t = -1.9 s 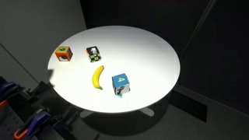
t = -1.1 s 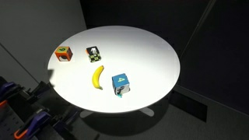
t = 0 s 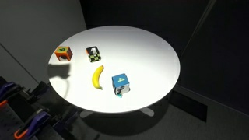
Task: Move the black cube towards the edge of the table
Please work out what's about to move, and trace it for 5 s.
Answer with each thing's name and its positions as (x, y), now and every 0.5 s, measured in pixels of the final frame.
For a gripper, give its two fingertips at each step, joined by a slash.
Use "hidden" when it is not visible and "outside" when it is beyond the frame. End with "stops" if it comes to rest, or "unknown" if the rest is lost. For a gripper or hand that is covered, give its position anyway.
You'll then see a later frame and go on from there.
gripper: outside (38, 1)/outside (53, 15)/(39, 7) (55, 16)/(42, 8) (59, 19)/(47, 10) (75, 28)/(65, 19) (85, 34)/(78, 25) (94, 37)/(88, 29) (97, 43)/(91, 35) (96, 45)/(91, 38) (96, 45)/(91, 38)

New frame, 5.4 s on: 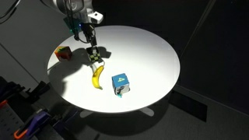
black checkered cube: (93, 54) (94, 54) (94, 54) (94, 54) (94, 53) (93, 53) (93, 53) (92, 56) (89, 59) (87, 66) (86, 70)
gripper: (94, 49)/(89, 42) (94, 53)/(89, 46) (94, 53)/(89, 46) (95, 54)/(91, 49) (94, 53)/(93, 50) (93, 50)/(93, 48) (92, 52)/(93, 50) (91, 54)/(92, 52) (87, 57)/(88, 55) (85, 64)/(86, 62) (83, 68)/(84, 66)

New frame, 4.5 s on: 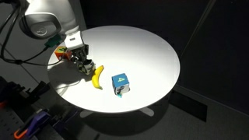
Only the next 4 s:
black checkered cube: (86, 66) (86, 70) (85, 71) stops
gripper: (84, 64)/(86, 62) (83, 68)/(84, 66) (80, 71)/(85, 66) (76, 72)/(85, 61) (72, 68)/(79, 57) (73, 62)/(75, 51) (74, 56)/(72, 46) (69, 47)/(63, 40) (62, 35)/(55, 29)

